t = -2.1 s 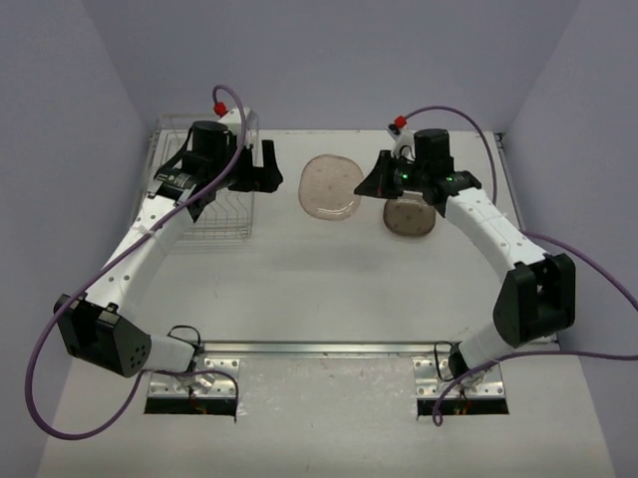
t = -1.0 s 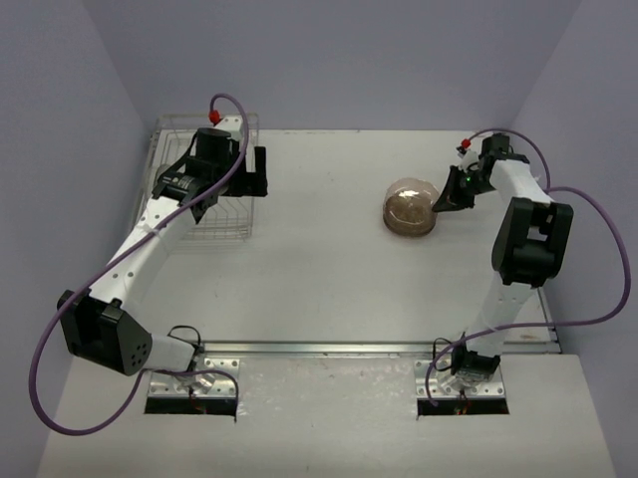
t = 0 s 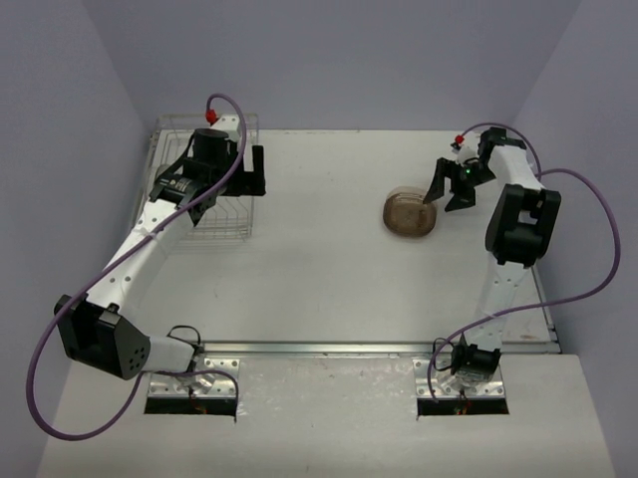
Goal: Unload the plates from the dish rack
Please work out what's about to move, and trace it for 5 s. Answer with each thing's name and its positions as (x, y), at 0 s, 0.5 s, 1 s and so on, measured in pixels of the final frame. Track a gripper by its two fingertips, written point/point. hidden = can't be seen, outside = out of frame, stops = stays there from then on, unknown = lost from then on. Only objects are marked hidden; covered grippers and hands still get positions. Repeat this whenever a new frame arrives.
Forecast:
clear plate: hidden (184, 190) (184, 190) (184, 190) (184, 190) (182, 188) (182, 176) (249, 150) (311, 194) (326, 208) (345, 207)
robot's left gripper: (226, 178)/(263, 182) (186, 169)/(223, 167) (163, 171)/(196, 175) (163, 184)/(185, 186) (166, 186)/(178, 187) (165, 187)/(165, 187) (147, 154)/(147, 154) (212, 125)/(212, 125) (304, 197)/(304, 197) (303, 193)/(303, 193) (258, 170)/(291, 184)
robot's right gripper: (425, 202)/(444, 209) (432, 168)/(457, 174) (410, 228)/(439, 228) (409, 234)/(438, 232) (409, 234)/(437, 232) (408, 235)/(437, 232) (408, 235)/(436, 233) (398, 214)/(422, 211) (349, 188)/(369, 181) (350, 200)/(352, 199) (378, 203)/(378, 203)

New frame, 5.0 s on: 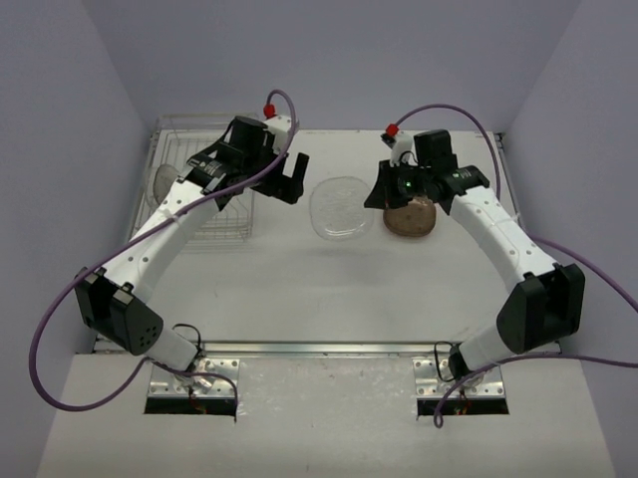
clear plate: (342, 207) (383, 210) (411, 211) stops
translucent grey plate: (171, 191) hidden hidden hidden (171, 191) (171, 191) (171, 191) (171, 191) (168, 190) (187, 166) (234, 142)
robot's left gripper: (268, 174)/(300, 190) (226, 165)/(262, 171) (228, 173)/(263, 178) (226, 172)/(262, 177) (159, 169)/(184, 166) (140, 180)/(154, 181) (142, 170)/(151, 171) (150, 181)/(157, 182) (151, 182)/(151, 182) (147, 155)/(147, 155) (223, 144)/(223, 144)
robot's right gripper: (367, 203)/(367, 203) (431, 215)/(431, 215) (434, 210)/(434, 210) (425, 195)/(446, 203) (426, 181)/(453, 184) (392, 224)/(419, 221) (392, 226)/(419, 222) (392, 226)/(419, 222) (392, 227)/(419, 223) (392, 227)/(419, 223) (381, 210)/(405, 210)

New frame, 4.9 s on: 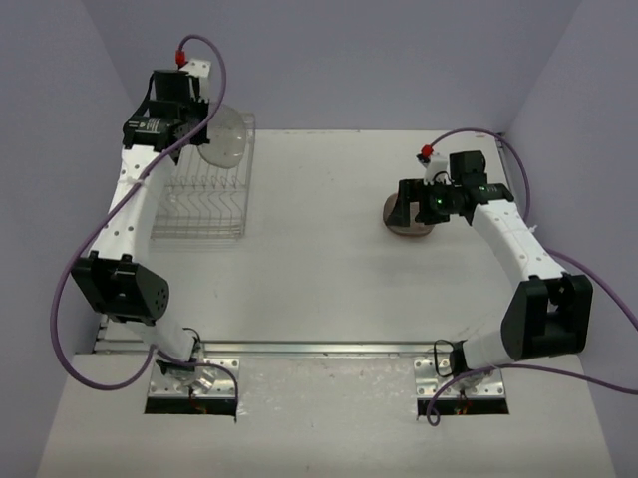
translucent grey plate: (221, 136) (271, 159) (316, 171) (365, 176) (427, 210) (422, 206) (420, 208) (419, 208) (418, 206) (415, 208) (412, 211)
robot's left gripper: (198, 130)/(198, 130) (274, 168)/(274, 168) (277, 171)/(277, 171) (232, 164)/(268, 169) (211, 160)/(250, 165) (210, 162)/(249, 167) stops
robot's right gripper: (387, 222)/(413, 219) (343, 185)/(361, 187) (324, 185)/(325, 185) (390, 178)/(390, 178) (448, 220)/(448, 220) (443, 213)/(443, 213) (441, 214)/(441, 214) (440, 216)/(440, 216) (439, 214)/(439, 214) (437, 213)/(437, 213) (434, 217)/(434, 217)

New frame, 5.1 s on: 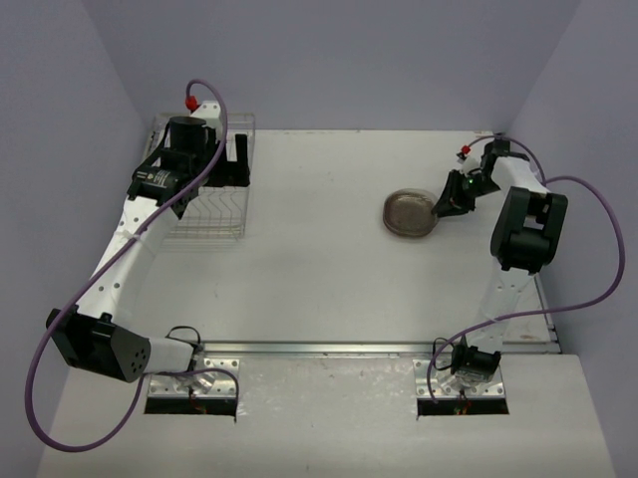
clear plate: hidden (158, 191) (158, 191) (158, 191) (158, 191) (158, 189) (158, 189) (166, 189) (175, 188) (178, 178) (253, 166)
robot's left gripper: (209, 167)/(247, 171) (190, 163)/(229, 165) (115, 159)/(150, 165) (120, 190)/(137, 192) (139, 185)/(149, 186) (133, 186)/(141, 187) (132, 186)/(138, 186) (136, 190)/(136, 190) (144, 170)/(144, 170) (131, 147)/(131, 147) (235, 159)/(235, 159)
robot's right gripper: (432, 212)/(436, 214) (423, 202)/(441, 210) (401, 203)/(429, 201) (389, 231)/(416, 226) (387, 232)/(414, 227) (387, 232)/(414, 227) (387, 232)/(414, 227) (387, 232)/(414, 227) (387, 232)/(414, 227) (388, 230)/(415, 225) (360, 190)/(384, 185)

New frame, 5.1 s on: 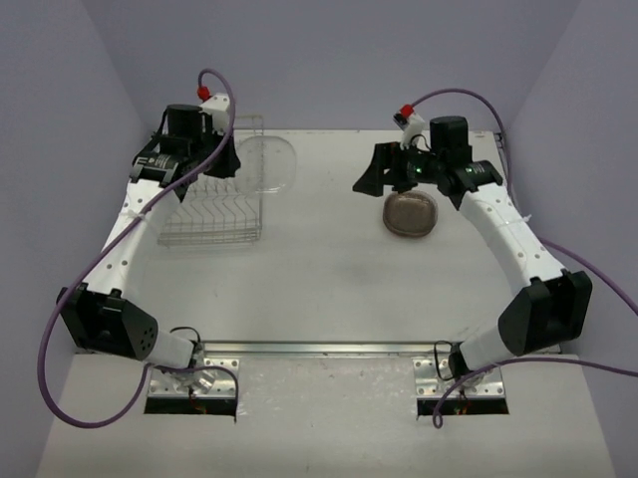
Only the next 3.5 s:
clear plate: (265, 164) (299, 183) (348, 184) (393, 189) (414, 207) (413, 209) stops
robot's left gripper: (240, 162)/(240, 162) (276, 182)/(276, 182) (268, 185)/(284, 188) (241, 182)/(272, 185) (241, 179)/(272, 182) (240, 180)/(272, 183) (236, 179)/(268, 182) (202, 179)/(236, 180)
robot's right gripper: (355, 187)/(378, 182) (310, 178)/(328, 178) (322, 190)/(322, 190) (425, 189)/(425, 189) (434, 206)/(434, 206) (431, 205)/(431, 205) (424, 196)/(442, 207) (433, 182)/(463, 179)

